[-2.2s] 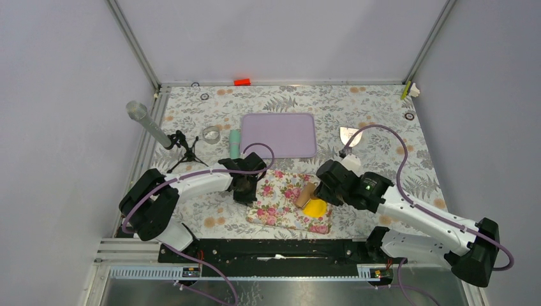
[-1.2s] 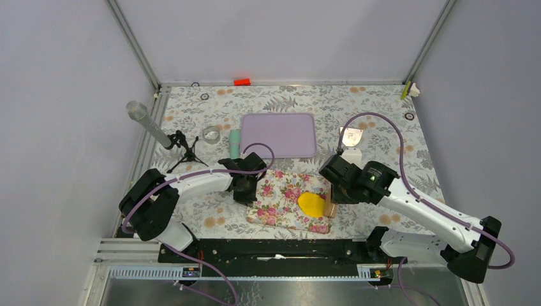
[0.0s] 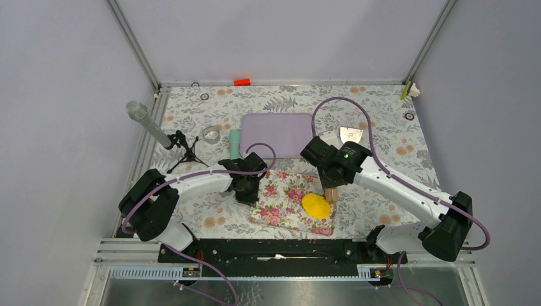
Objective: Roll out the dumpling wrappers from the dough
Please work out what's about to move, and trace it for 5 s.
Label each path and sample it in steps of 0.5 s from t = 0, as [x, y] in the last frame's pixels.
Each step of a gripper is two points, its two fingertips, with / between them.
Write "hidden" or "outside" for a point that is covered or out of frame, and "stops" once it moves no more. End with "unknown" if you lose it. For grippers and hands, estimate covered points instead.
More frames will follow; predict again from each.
wooden roller: [330, 190] [329, 187] [328, 190] [323, 193] [309, 190] [320, 191] [331, 194] [332, 193] [330, 195] [322, 194] [323, 202]
robot's left gripper: [254, 205]/[254, 205] [246, 205]/[251, 205] [242, 196]/[249, 197] [236, 202]/[243, 201] [242, 204]/[248, 204] [243, 204]/[249, 203] [242, 204]/[248, 204] [243, 201]/[254, 202] [247, 202]/[257, 203] [253, 205]/[253, 205] [253, 205]/[254, 206]
robot's right gripper: [329, 182]/[337, 180] [328, 178]/[335, 175] [327, 184]/[334, 181] [323, 188]/[330, 185] [312, 184]/[320, 182] [324, 188]/[332, 186] [329, 183]/[337, 181] [333, 186]/[340, 183] [329, 188]/[336, 185] [323, 184]/[330, 181] [323, 194]/[330, 192]

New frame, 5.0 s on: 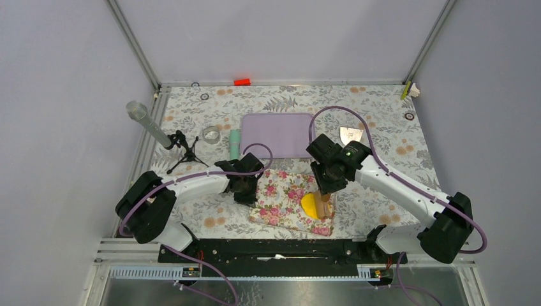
wooden roller: [323, 202] [321, 199] [322, 202] [317, 190] [313, 157] [290, 148] [282, 151] [278, 154] [272, 162] stops
robot's left gripper: [253, 206]/[254, 206] [253, 206]/[254, 206] [253, 206]/[254, 206] [243, 197]/[256, 198] [252, 168]/[270, 164] [277, 160]/[285, 155] [289, 157]/[291, 154] [282, 157]/[285, 154] [273, 172]/[276, 172] [275, 170]/[277, 169] [276, 169]/[278, 168]
robot's right gripper: [323, 194]/[330, 192] [317, 181]/[325, 180] [319, 182]/[326, 182] [317, 170]/[325, 169] [319, 137]/[325, 138] [303, 132]/[306, 133] [300, 131]/[301, 132] [291, 147]/[299, 146] [295, 163]/[296, 160] [294, 166]/[296, 164] [293, 166]/[294, 165]

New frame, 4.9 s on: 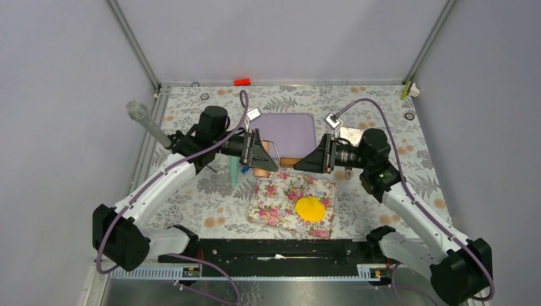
wooden roller: [273, 161] [272, 161] [272, 160] [272, 160] [273, 161] [281, 166] [313, 190] [324, 202] [326, 206] stops
robot's left gripper: [276, 169]/[278, 168] [276, 169]/[278, 168] [276, 168]/[278, 168] [276, 168]/[278, 168] [277, 169]/[278, 169] [268, 169]/[280, 167] [239, 183]/[260, 182] [237, 196]/[257, 195] [242, 197]/[258, 195] stops
robot's right gripper: [293, 166]/[294, 166] [293, 166]/[294, 166] [293, 165]/[294, 165] [293, 162]/[294, 163] [294, 162]/[294, 162] [298, 162]/[301, 164] [324, 190]/[330, 193] [333, 200]/[339, 204] [333, 203]/[338, 208] [339, 204]/[345, 209] [335, 203]/[341, 207]

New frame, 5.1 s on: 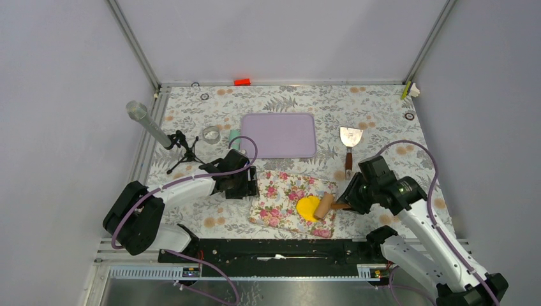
wooden roller: [329, 206] [331, 208] [330, 210] [323, 192] [318, 202] [320, 203] [322, 204] [323, 198] [318, 194] [306, 197] [302, 199]
robot's right gripper: [337, 202]/[344, 207] [338, 204]/[345, 208] [336, 205]/[343, 209] [330, 191]/[336, 194] [325, 200]/[332, 202] [328, 202]/[334, 205] [328, 203]/[335, 205] [334, 205]/[341, 208] [320, 189]/[327, 191] [318, 200]/[325, 202] [309, 196]/[315, 198]

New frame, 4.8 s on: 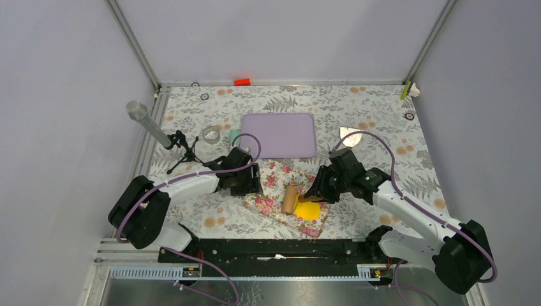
wooden roller: [298, 199] [316, 199] [306, 200] [317, 199] [323, 199] [326, 199] [324, 206] [320, 206] [324, 202] [329, 200] [329, 198]
yellow dough: [306, 207] [314, 206] [314, 206] [318, 206] [320, 205] stops
floral tray: [288, 199] [296, 199] [297, 199] [300, 199] [302, 199] [302, 199] [302, 199] [302, 197] stops
robot's right gripper: [307, 198]/[313, 201] [320, 196]/[327, 198] [312, 198]/[319, 201] [322, 194]/[329, 197] [329, 194]/[336, 196] [332, 197]/[339, 200] [330, 208]/[336, 213] [324, 206]/[329, 212] [332, 199]/[337, 204] stops

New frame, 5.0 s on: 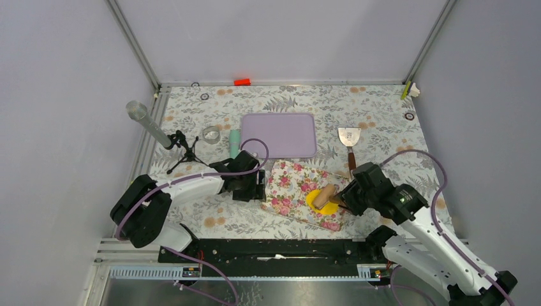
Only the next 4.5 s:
robot's left gripper: [250, 200]/[265, 199] [256, 192]/[270, 192] [266, 190]/[267, 190] [261, 199]/[262, 199] stops

